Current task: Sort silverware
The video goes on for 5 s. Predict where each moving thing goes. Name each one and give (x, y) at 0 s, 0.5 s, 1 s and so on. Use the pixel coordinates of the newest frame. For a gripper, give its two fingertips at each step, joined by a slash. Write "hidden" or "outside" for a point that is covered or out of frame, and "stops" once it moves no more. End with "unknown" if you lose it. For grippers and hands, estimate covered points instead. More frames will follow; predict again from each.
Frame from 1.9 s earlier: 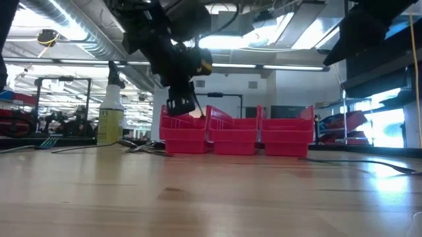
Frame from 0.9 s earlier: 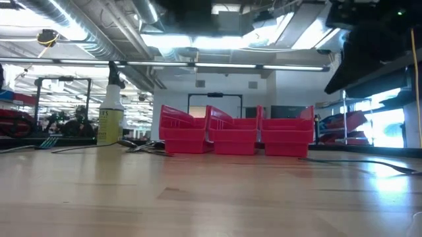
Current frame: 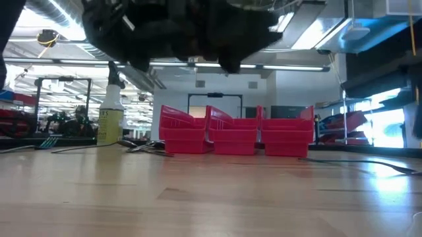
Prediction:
spoon with green-taped handle: (366, 165) (366, 165) (356, 163) (331, 79) hidden hidden hidden hidden hidden hidden hidden
robot's left gripper: (282, 34)/(279, 21) (286, 45)/(288, 33) (288, 24)/(289, 8) outside outside outside outside outside outside outside outside

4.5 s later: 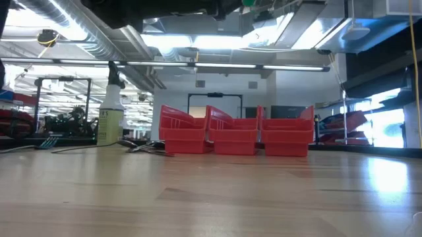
spoon with green-taped handle: hidden hidden hidden hidden hidden hidden hidden (187, 28) (188, 48) (185, 69) (184, 83)
robot's left gripper: outside outside outside outside outside outside (194, 18)/(194, 18) (165, 37)/(165, 37) (184, 46)/(184, 46) (182, 65)/(182, 65) (174, 78)/(174, 78)
robot's right gripper: outside outside outside outside outside outside outside outside outside outside/(388, 2) outside

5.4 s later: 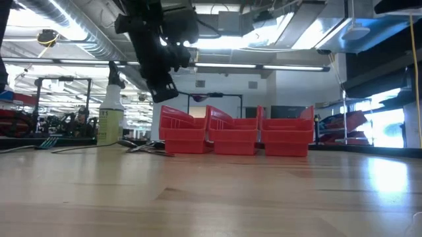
spoon with green-taped handle: (183, 93) (180, 100) (175, 106) hidden hidden hidden hidden hidden hidden hidden hidden
red plastic bin: (186, 130) (186, 130) (186, 130) (198, 130) (207, 131) (208, 131) (208, 131) (208, 131) (208, 131) (211, 131) (219, 131)
red plastic bin: (234, 131) (234, 131) (234, 131) (248, 131) (258, 132) (259, 132) (259, 132) (259, 132) (259, 132) (261, 132) (268, 132)
red plastic bin: (287, 132) (287, 132) (287, 132) (299, 132) (309, 132) (310, 132) (310, 132) (310, 132) (310, 132) (312, 132) (319, 132)
robot's left gripper: (164, 92)/(164, 92) (166, 100)/(166, 100) (162, 112)/(162, 112) (167, 115)/(173, 117) (179, 99)/(186, 101) (163, 81)/(171, 83) (161, 112)/(168, 107) (177, 126)/(186, 122) (162, 133)/(178, 129) (170, 143)/(185, 140) (165, 142)/(180, 144)
robot's right gripper: outside outside outside/(384, 1) outside/(384, 1) outside outside stops

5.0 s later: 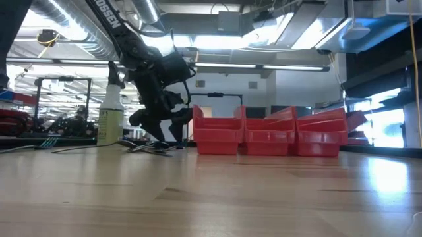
metal spoon: (160, 146) (160, 146) (161, 146) (162, 146) (163, 146) (168, 146) (172, 146) stops
robot's left gripper: (165, 142)/(180, 144) (167, 147)/(181, 148) (168, 147)/(177, 148) (170, 148)/(175, 148) (175, 149)/(175, 149) (177, 145)/(177, 145) (182, 142)/(185, 142) (177, 142)/(189, 142) (174, 147)/(187, 147) (173, 151)/(185, 152) (176, 152)/(180, 152)

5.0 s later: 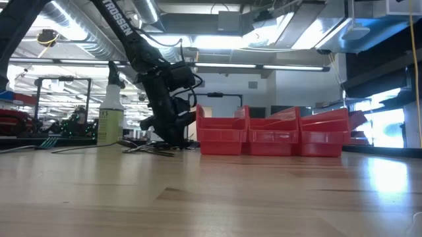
metal spoon: (174, 145) (174, 145) (172, 144) (170, 137) (184, 116) (203, 92) (222, 68) (226, 89) (224, 100) hidden hidden
robot's left gripper: (176, 152)/(180, 152) (179, 150)/(182, 151) (178, 145)/(178, 145) (178, 140)/(178, 140) (189, 102)/(189, 102) (212, 62)/(212, 62) (226, 55)/(226, 55) (225, 98)/(225, 98) (217, 106)/(220, 106) (217, 71)/(225, 70) (171, 59)/(173, 63)

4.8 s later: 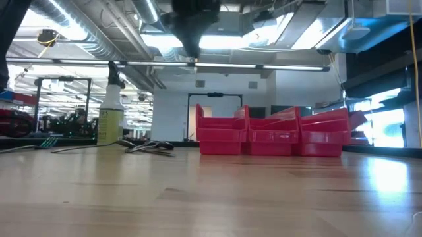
red plastic bin: (222, 131) (222, 131) (222, 131) (222, 131) (222, 131) (221, 131) (214, 129) (208, 128) (208, 128) (206, 130) (204, 130)
robot's left gripper: (192, 56)/(197, 58) (153, 66)/(155, 71) (140, 94)/(139, 93) (122, 109)/(122, 109) (120, 97)/(120, 97) (121, 97)/(121, 97) (122, 97)/(122, 97) (122, 97)/(122, 97) (122, 97)/(122, 97) (124, 98)/(124, 98) (126, 98)/(126, 98)
robot's right gripper: outside (266, 22)/(264, 24) (181, 49)/(181, 49) (151, 114)/(151, 114) (161, 127)/(161, 127) (165, 130)/(165, 130) (159, 146)/(159, 146) (160, 145)/(160, 145) (162, 146)/(162, 146) (159, 116)/(159, 116) (164, 84)/(164, 83)

